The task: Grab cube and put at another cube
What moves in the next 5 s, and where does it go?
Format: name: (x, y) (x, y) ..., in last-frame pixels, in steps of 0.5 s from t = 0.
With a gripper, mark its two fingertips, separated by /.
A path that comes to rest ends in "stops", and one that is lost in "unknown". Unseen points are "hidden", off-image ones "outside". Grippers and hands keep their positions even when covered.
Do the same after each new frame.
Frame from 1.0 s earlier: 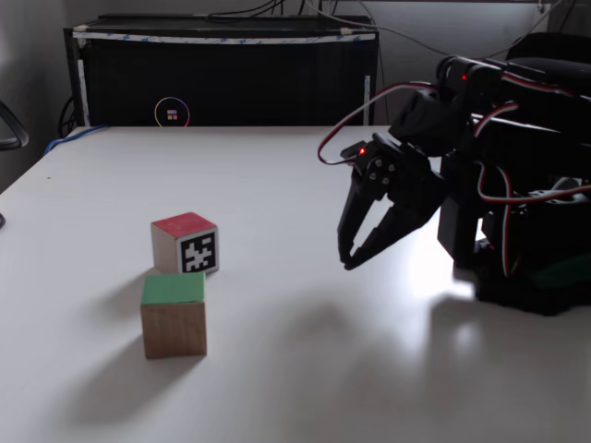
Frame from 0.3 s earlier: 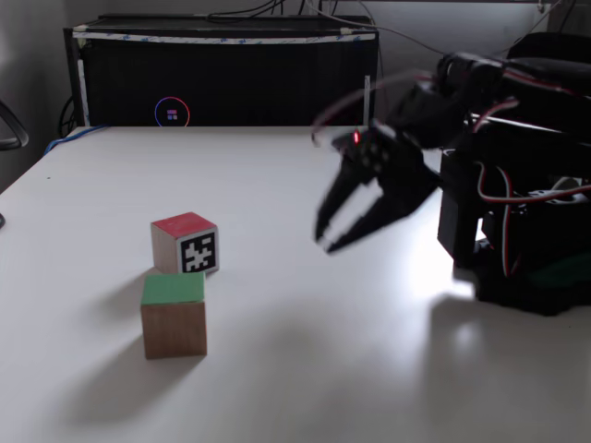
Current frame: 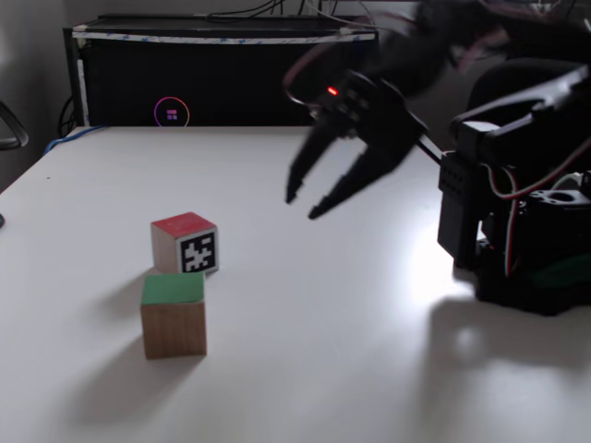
wooden cube with green top: (174, 315) (174, 315) (174, 315) (174, 315) (175, 309) (182, 255) (187, 141) (183, 174) (182, 194) (183, 197) (184, 199)
gripper: (307, 218)/(291, 208) (262, 232)/(181, 205) (233, 267)/(137, 253) (224, 309)/(129, 307) (210, 328)/(144, 327) (205, 270)/(153, 261) (209, 162)/(167, 144) (211, 194)/(169, 180) (200, 211)/(158, 199) (207, 216)/(159, 206) (212, 206)/(150, 194)

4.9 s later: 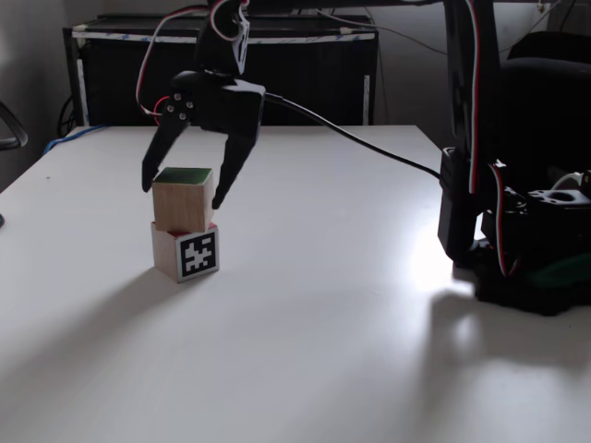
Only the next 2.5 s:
gripper: (212, 209)/(153, 198) (237, 141)/(166, 118) (319, 196)/(318, 196) (342, 256)/(342, 256) stops

